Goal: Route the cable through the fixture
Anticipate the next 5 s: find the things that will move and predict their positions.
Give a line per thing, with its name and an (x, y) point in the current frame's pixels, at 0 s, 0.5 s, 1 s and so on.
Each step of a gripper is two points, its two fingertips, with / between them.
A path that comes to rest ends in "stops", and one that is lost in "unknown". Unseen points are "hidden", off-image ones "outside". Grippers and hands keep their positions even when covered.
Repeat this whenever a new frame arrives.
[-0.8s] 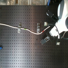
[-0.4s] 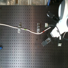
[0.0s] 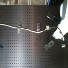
white cable with red and green marks: (26, 29) (26, 29) (25, 28) (24, 28) (25, 28) (25, 28) (24, 28) (24, 28) (24, 28) stops
robot's right gripper: (57, 29)/(58, 28) (58, 29)/(58, 28) (57, 29)/(57, 28) (53, 29)/(53, 29) (56, 29)/(56, 28) (54, 28)/(55, 28) (53, 28)/(54, 28) (53, 28)/(53, 27) (51, 27)/(52, 27) (51, 28)/(51, 28) (52, 30)/(52, 29)

